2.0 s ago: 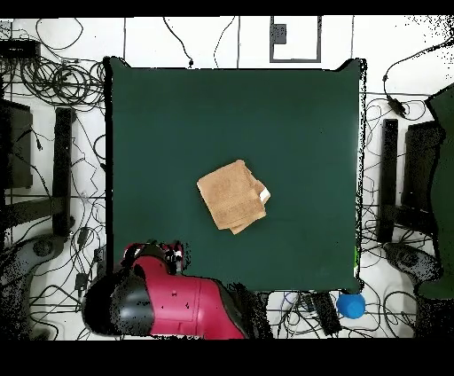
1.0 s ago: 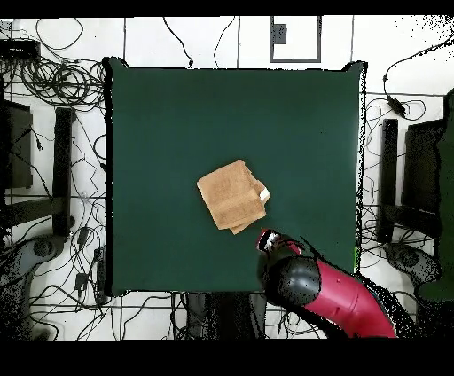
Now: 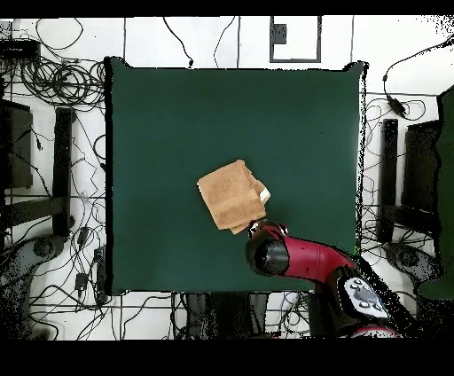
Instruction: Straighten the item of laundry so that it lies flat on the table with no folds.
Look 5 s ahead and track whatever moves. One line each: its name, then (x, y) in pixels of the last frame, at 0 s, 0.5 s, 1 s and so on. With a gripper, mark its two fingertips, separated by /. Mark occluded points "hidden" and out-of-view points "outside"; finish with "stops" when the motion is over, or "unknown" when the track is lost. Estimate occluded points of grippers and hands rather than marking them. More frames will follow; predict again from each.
tan towel: (233, 196) (232, 195) (231, 194) (231, 194) (231, 193) (232, 193) (238, 185) (253, 177) (254, 175) stops
gripper: (265, 226)/(278, 228) (256, 217)/(269, 219) (248, 212)/(261, 213) (245, 206)/(258, 209) (245, 208)/(258, 213) (247, 207)/(260, 212) (260, 194)/(273, 199) (289, 167)/(301, 173) (293, 151)/(306, 157) (294, 143)/(307, 149) (291, 135)/(305, 142)

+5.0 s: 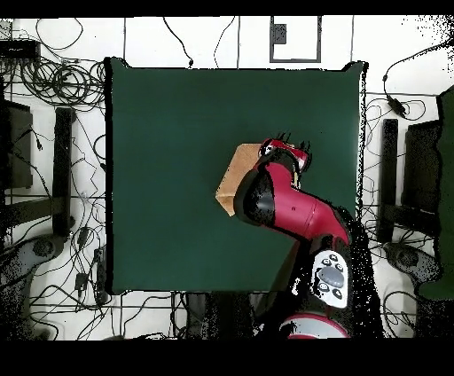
gripper: (291, 135)/(305, 142) (295, 133)/(310, 140) (294, 134)/(308, 141) (280, 140)/(294, 145) (273, 139)/(287, 143) (279, 145)/(292, 148) (274, 155)/(286, 158) (272, 155)/(284, 157) (281, 154)/(295, 157) (291, 158)/(304, 160) (286, 168)/(298, 170)

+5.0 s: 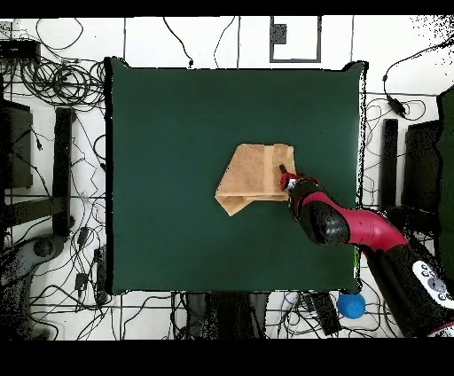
tan towel: (255, 175) (254, 174) (238, 174) (231, 172) (233, 173) (235, 175) (241, 177) (248, 181) (257, 190) (294, 207) (354, 225)
gripper: (286, 168)/(298, 170) (285, 163)/(295, 166) (260, 158)/(272, 159) (247, 153)/(249, 153) (252, 155)/(253, 155) (254, 159)/(255, 159) (236, 166)/(237, 166) (248, 173)/(249, 173) (262, 180)/(263, 181) (322, 209)/(323, 209) (391, 228)/(392, 229)

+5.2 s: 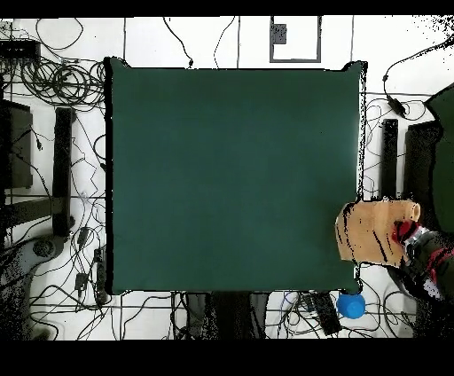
tan towel: (377, 233) (353, 214) (317, 184) (311, 189) (303, 197) stops
gripper: (403, 226)/(403, 227) (367, 201)/(368, 201) (305, 178)/(306, 178) (309, 181)/(310, 181) (311, 182)/(327, 185) (315, 182)/(332, 186) (317, 179)/(333, 183) (320, 166)/(334, 170) (313, 173)/(326, 177) (309, 169)/(322, 174) (308, 164)/(321, 168)

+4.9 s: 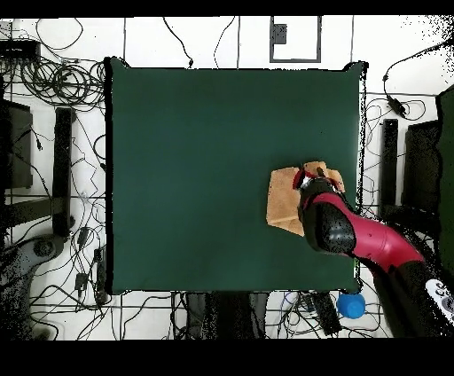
gripper: (307, 165)/(319, 169) (318, 162)/(329, 167) (318, 166)/(328, 171) (302, 160)/(309, 166) (283, 152)/(290, 157) (278, 150)/(286, 154) (284, 143)/(295, 146) (320, 141)/(334, 144) (348, 149)/(359, 153) (324, 152)/(332, 156) (302, 147)/(309, 150)

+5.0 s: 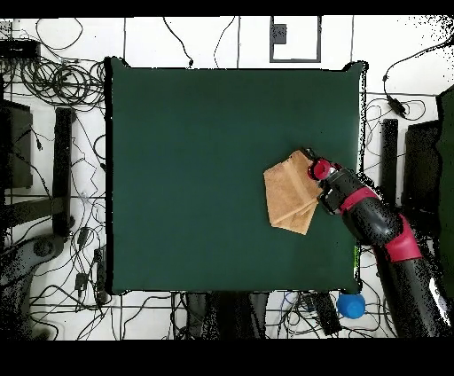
gripper: (308, 148)/(315, 151) (292, 145)/(300, 148) (282, 143)/(290, 145) (286, 149)/(293, 151) (293, 151)/(301, 153) (306, 148)/(314, 149) (317, 143)/(326, 144) (311, 140)/(320, 140) (299, 139)/(308, 138) (299, 138)/(308, 138) (315, 140)/(325, 139)

